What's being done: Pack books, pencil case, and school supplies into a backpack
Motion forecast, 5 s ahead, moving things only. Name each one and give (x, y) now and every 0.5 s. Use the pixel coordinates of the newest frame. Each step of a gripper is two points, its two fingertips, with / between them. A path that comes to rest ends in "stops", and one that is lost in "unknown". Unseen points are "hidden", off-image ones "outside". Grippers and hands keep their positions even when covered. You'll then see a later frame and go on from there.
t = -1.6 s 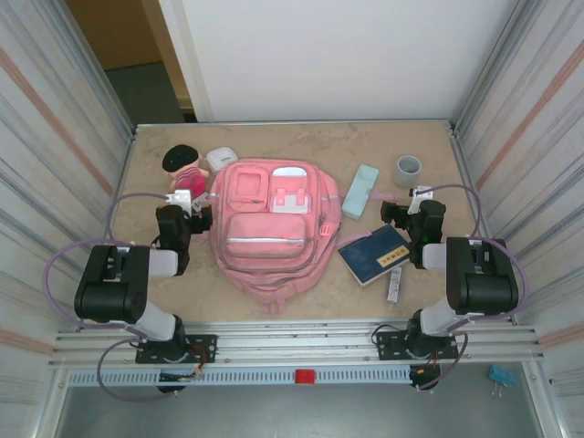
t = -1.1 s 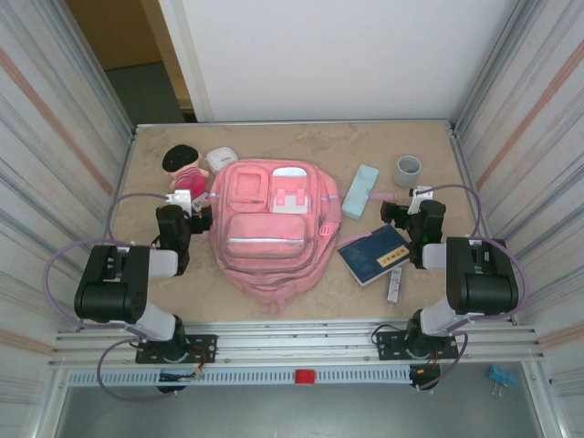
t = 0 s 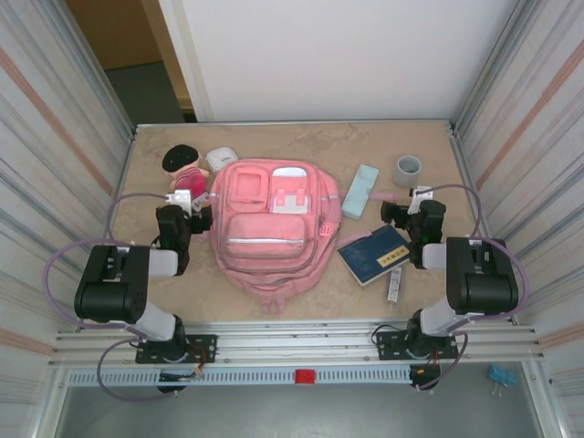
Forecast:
pink backpack: (275, 228) (275, 228) (275, 228) (276, 227) (278, 224) (278, 224) (278, 223) (275, 222) (270, 221) (266, 222) (268, 217)
robot's left gripper: (171, 206)/(203, 204) (169, 186)/(200, 185) (188, 189)/(210, 182) (229, 255)/(243, 248) (243, 254)/(259, 249) (269, 228)/(280, 246) (292, 233)/(293, 257) (292, 241)/(292, 242) (257, 205)/(257, 206) (252, 205)/(252, 207) (250, 201)/(251, 202)
robot's right gripper: (389, 201)/(419, 203) (405, 164)/(439, 167) (347, 176)/(382, 175) (303, 252)/(332, 258) (303, 235)/(328, 244) (336, 225)/(358, 234) (336, 234)/(357, 242) (342, 231)/(363, 236) (335, 232)/(350, 226) (327, 221)/(334, 213) (329, 218)/(329, 217)

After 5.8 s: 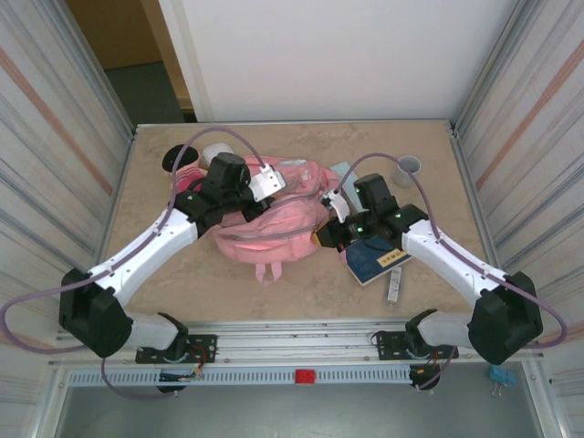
pink backpack: (272, 210) (270, 207) (274, 206) (282, 211) (284, 213) (282, 213) stops
robot's left gripper: (271, 189)/(272, 190) (279, 191)/(279, 192) (286, 198)/(287, 199) (286, 204)/(287, 205) (287, 204)/(287, 204) (276, 193)/(284, 204) (270, 238)/(284, 245) (280, 249)/(296, 252) (285, 244)/(299, 246) (295, 242)/(296, 242) (270, 249)/(271, 249)
robot's right gripper: (311, 237)/(312, 236) (296, 246)/(297, 246) (284, 243)/(293, 246) (316, 220)/(332, 234) (317, 208)/(329, 228) (312, 210)/(313, 212) (309, 212)/(309, 213) (304, 211)/(305, 212) (301, 211)/(302, 212) (302, 212)/(303, 213) (312, 202)/(313, 203)

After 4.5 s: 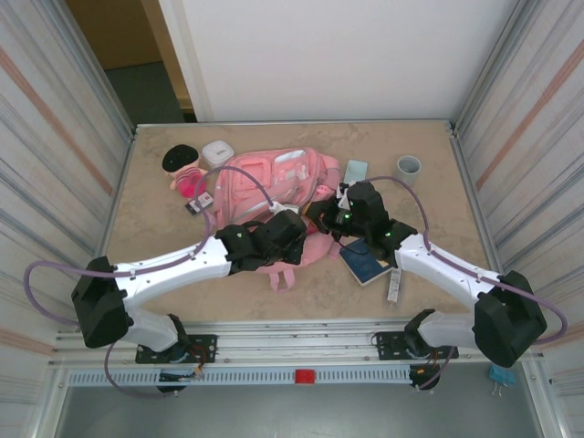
pink backpack: (276, 210) (279, 211) (282, 210) (289, 207) (290, 208) (296, 210) (300, 215) (304, 222) (291, 216) (277, 210) (276, 209)
light blue pencil case: (353, 186) (353, 186) (353, 186) (354, 185) (354, 185) (354, 185) (359, 188) (368, 193) (359, 187) (351, 182) (349, 181)
robot's left gripper: (295, 242)/(296, 242) (271, 248)/(271, 249) (281, 246)/(281, 246) (269, 246)/(270, 246) (272, 245)/(272, 245) (260, 236)/(260, 236) (239, 218)/(239, 218) (225, 198)/(242, 196) (203, 192)/(224, 189) (207, 208)/(226, 204) (235, 211)/(253, 209)
robot's right gripper: (302, 212)/(303, 213) (312, 202)/(313, 203) (296, 214)/(303, 228) (315, 209)/(316, 211) (295, 211)/(303, 223) (303, 202)/(304, 203) (314, 174)/(315, 174) (306, 175)/(307, 176) (274, 181)/(275, 181) (261, 225)/(274, 231) (325, 222)/(343, 234)

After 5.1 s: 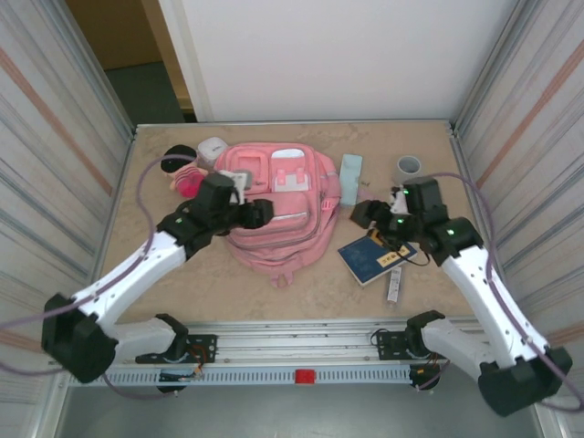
dark blue book: (377, 254) (377, 254) (377, 252) (376, 247) (374, 246) (373, 246) (372, 247) (370, 247) (370, 247) (368, 245) (355, 242)
slim white stationery box: (394, 286) (394, 286) (394, 284) (396, 278) (407, 276) stops
robot's left gripper: (254, 206)/(272, 206) (346, 228)/(355, 232) (359, 249)/(363, 252) (357, 245)/(362, 247) (352, 241)/(363, 245) (355, 225)/(367, 230) (351, 236)/(362, 240) (349, 237)/(359, 238) (348, 237)/(358, 236) (349, 231)/(359, 230) (342, 238)/(346, 238)
robot's right gripper: (349, 217)/(365, 232) (371, 248)/(382, 267) (368, 261)/(379, 282) (370, 250)/(379, 270) (378, 247)/(391, 267) (372, 248)/(386, 265) (372, 259)/(381, 268) (374, 262)/(380, 268) (372, 262)/(378, 268) (367, 260)/(372, 265) (356, 257)/(362, 264)

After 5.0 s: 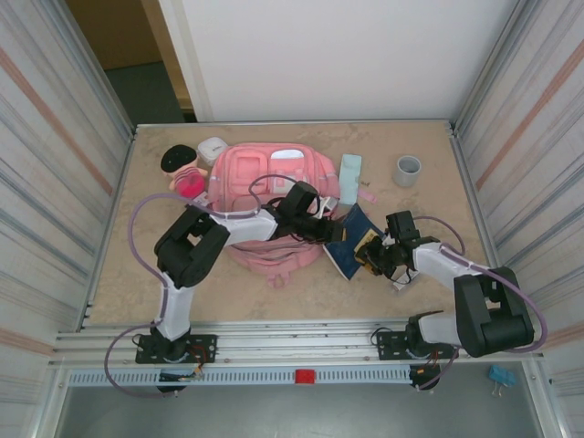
dark blue book: (355, 242) (348, 217) (342, 193) (335, 168) (317, 180) (295, 218) (288, 232) (293, 219) (297, 205) (322, 197) (347, 190)
robot's left gripper: (342, 238)/(346, 238) (334, 212)/(336, 213) (312, 181)/(313, 182) (313, 175)/(313, 176) (299, 181)/(307, 188) (259, 198)/(270, 231) (265, 221)/(270, 241) (260, 209)/(260, 210) (264, 200)/(265, 202) (245, 190)/(258, 214) (255, 214)/(262, 241)
robot's right gripper: (356, 258)/(362, 264) (363, 228)/(377, 240) (355, 196)/(369, 194) (339, 197)/(343, 192) (336, 191)/(337, 190) (316, 232)/(317, 230) (308, 242)/(308, 240) (333, 227)/(345, 203) (322, 218)/(324, 203) (352, 195)/(353, 194) (367, 204)/(369, 203)

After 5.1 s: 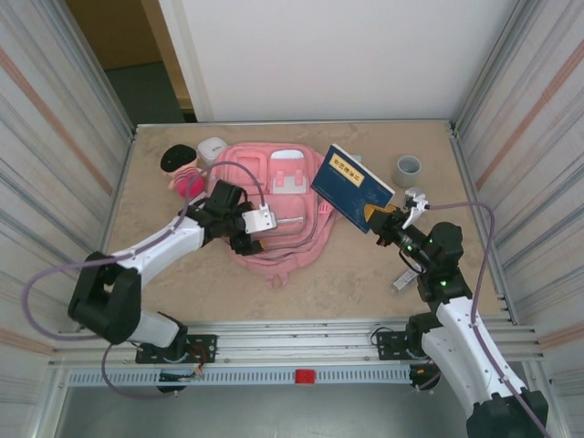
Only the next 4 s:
pink backpack: (274, 209) (277, 212) (281, 218) (284, 222) (278, 218) (279, 217) (280, 216) (277, 217) (272, 220)
dark blue book: (352, 188) (368, 192) (388, 196) (372, 211) (322, 227) (294, 219) hidden hidden hidden
light blue pencil case: (349, 181) (349, 180) (347, 178) (340, 176) (326, 170) stops
robot's left gripper: (257, 216)/(263, 242) (267, 226)/(268, 232) (276, 211)/(277, 212) (275, 195)/(275, 195) (276, 188)/(276, 188) (277, 184)/(277, 184) (277, 180)/(277, 180) (271, 181)/(272, 181) (281, 214)/(282, 215)
robot's right gripper: (367, 205)/(369, 204) (369, 209)/(371, 208) (400, 208)/(402, 209) (387, 218)/(388, 220) (334, 232)/(335, 234) (297, 219)/(298, 221) (281, 208)/(283, 211) (303, 214)/(312, 228) (343, 205)/(359, 213)

